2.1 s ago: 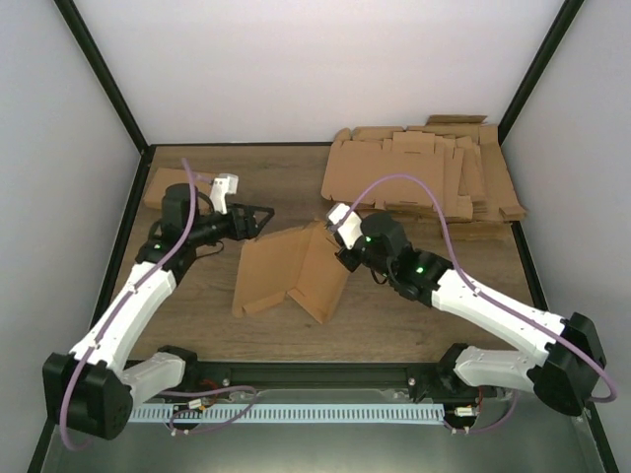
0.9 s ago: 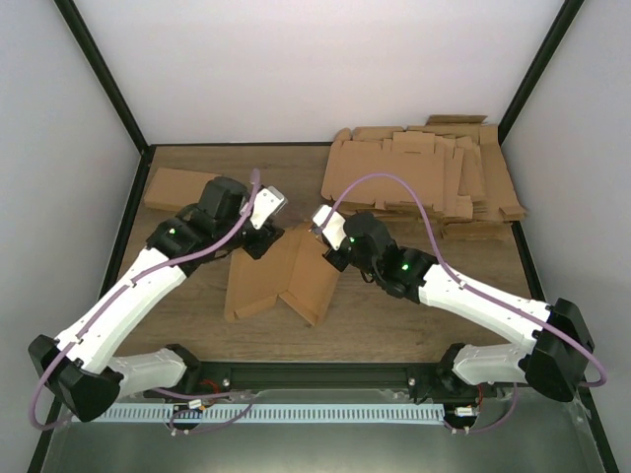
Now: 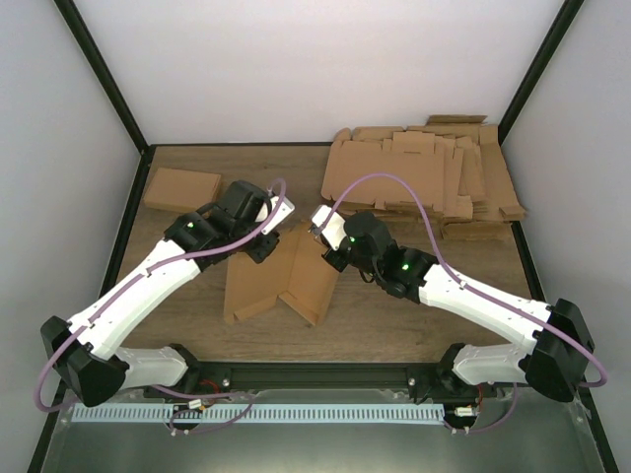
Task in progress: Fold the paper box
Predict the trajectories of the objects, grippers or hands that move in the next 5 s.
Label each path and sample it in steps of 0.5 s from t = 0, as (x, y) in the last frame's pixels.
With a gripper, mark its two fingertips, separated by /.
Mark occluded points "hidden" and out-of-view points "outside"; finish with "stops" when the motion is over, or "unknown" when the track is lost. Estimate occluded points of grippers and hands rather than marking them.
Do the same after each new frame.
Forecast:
brown cardboard box with lid: (281, 271) (285, 272) (301, 273) (307, 279) (314, 284) (317, 286) (312, 279) (310, 275) stops
robot's left gripper: (268, 229)/(275, 236) (274, 234)/(275, 235) (286, 232)/(286, 232) (291, 248)/(291, 248) (298, 264)/(298, 264) (297, 259)/(297, 260) (290, 250)/(290, 250) stops
robot's right gripper: (319, 231)/(320, 229) (318, 230)/(319, 229) (324, 220)/(325, 218) (329, 231)/(330, 229) (330, 254)/(339, 245) (332, 260)/(350, 245) (337, 254)/(355, 239) (339, 247)/(358, 233) (351, 240)/(369, 229) (349, 242)/(362, 233) (345, 246)/(353, 239)

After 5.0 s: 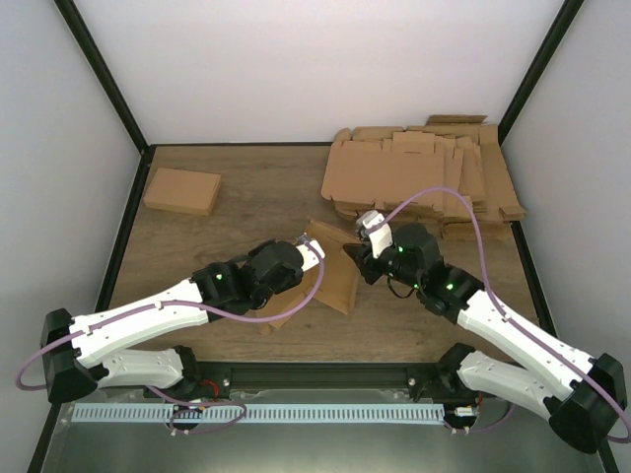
brown cardboard box with lid: (310, 275) (309, 280) (303, 285) (301, 284) (300, 283) (299, 283) (298, 282) (297, 281) (299, 280) (306, 280) (309, 295)
robot's left gripper: (291, 248)/(292, 248) (292, 246)/(300, 259) (263, 194)/(291, 214) (250, 211)/(263, 210) (285, 228)/(290, 227) (300, 241)/(303, 242) (299, 242)/(303, 243) (299, 241)/(302, 243) (298, 240)/(301, 242) (297, 241)/(300, 242) (298, 245)/(301, 247)
robot's right gripper: (345, 247)/(353, 240) (345, 258)/(348, 255) (339, 260)/(340, 259) (338, 257)/(338, 257) (336, 257)/(336, 256) (335, 257)/(335, 256) (332, 258)/(335, 255) (327, 267)/(338, 249) (318, 264)/(335, 242) (347, 203)/(367, 193) (338, 232)/(346, 231)

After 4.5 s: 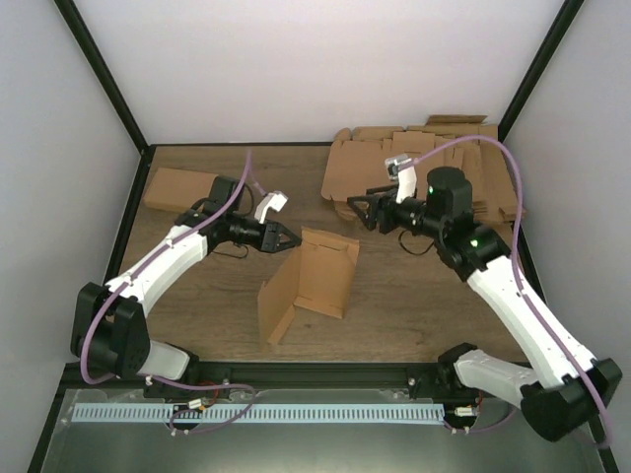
brown cardboard box with lid: (307, 280) (309, 296) (312, 311) (314, 319) (314, 319) (314, 319) (314, 318) (314, 318) stops
robot's left gripper: (297, 241)/(300, 242) (298, 245)/(301, 247) (295, 247)/(300, 250) (281, 250)/(296, 262) (289, 285)/(312, 304) (281, 307)/(296, 317) (286, 312)/(289, 314) (289, 311)/(291, 312) (292, 303)/(306, 312) (301, 284)/(311, 289) (306, 285)/(314, 289)
robot's right gripper: (349, 201)/(368, 192) (338, 234)/(346, 233) (330, 264)/(338, 261) (330, 263)/(343, 257) (330, 259)/(344, 250) (331, 264)/(344, 255) (330, 282)/(343, 273) (327, 302)/(335, 291) (324, 304)/(337, 290) (322, 297)/(340, 279) (332, 290)/(343, 281)

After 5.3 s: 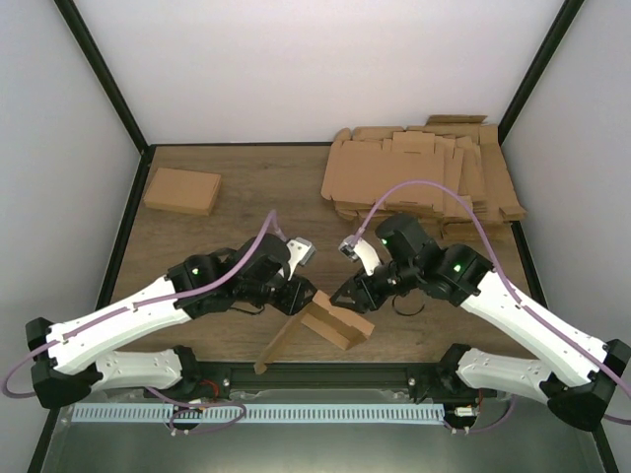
brown cardboard box with lid: (318, 326) (318, 323) (317, 318) (316, 316) (308, 320) (301, 323) (303, 319) (297, 307) (296, 301) stops
robot's left gripper: (309, 289)/(317, 294) (310, 287)/(318, 291) (298, 270)/(307, 273) (296, 273)/(312, 280) (281, 286)/(301, 299) (276, 292)/(285, 297) (285, 277)/(288, 279) (283, 260)/(286, 262) (279, 254)/(292, 260) stops
robot's right gripper: (332, 301)/(342, 292) (332, 302)/(342, 293) (332, 297)/(342, 288) (332, 291)/(345, 281) (329, 291)/(343, 281) (328, 286)/(338, 281) (335, 306)/(343, 303) (334, 300)/(336, 299) (333, 295)/(339, 293) (334, 301)/(351, 295) (341, 302)/(343, 301)

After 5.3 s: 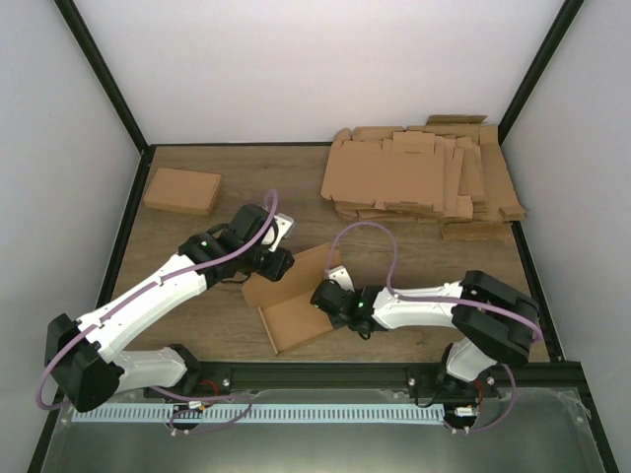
brown cardboard box with lid: (295, 299) (295, 298) (295, 298) (305, 284) (315, 256) (317, 244) stops
robot's left gripper: (280, 255)/(292, 262) (276, 253)/(292, 262) (276, 255)/(292, 264) (272, 251)/(296, 264) (225, 229)/(259, 227) (232, 235)/(263, 234) (236, 241)/(265, 240) (242, 244)/(269, 245) (255, 238)/(276, 240) (259, 228)/(276, 230) (270, 217)/(276, 218)
robot's right gripper: (338, 304)/(345, 301) (328, 306)/(349, 298) (340, 311)/(353, 306) (346, 307)/(348, 306) (353, 274)/(359, 274) (337, 250)/(369, 247) (352, 240)/(382, 236) (352, 243)/(380, 239) (350, 239)/(376, 235) (349, 221)/(374, 216) (354, 213)/(364, 210)

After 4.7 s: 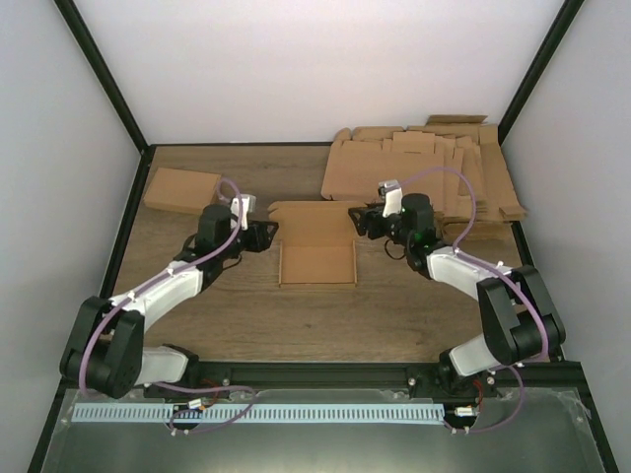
brown cardboard box with lid: (317, 244) (317, 243) (318, 243) (317, 246) (317, 246) (317, 246) (317, 248) (315, 252) (314, 259) (312, 265) (312, 268)
robot's left gripper: (262, 223)/(277, 224) (273, 215)/(276, 215) (279, 220)/(281, 220) (280, 221)/(281, 221) (281, 227)/(281, 227) (282, 227)/(282, 227) (282, 227)/(282, 227) (281, 242)/(284, 241) (258, 244)/(286, 244) (287, 232)/(301, 243) (295, 240)/(302, 247)
robot's right gripper: (350, 210)/(372, 205) (355, 215)/(360, 214) (351, 219)/(355, 219) (353, 222)/(354, 222) (352, 225)/(353, 225) (352, 224)/(353, 224) (352, 227)/(353, 227) (351, 236)/(352, 237) (344, 240)/(345, 240) (337, 243)/(338, 243) (337, 244)/(337, 244)

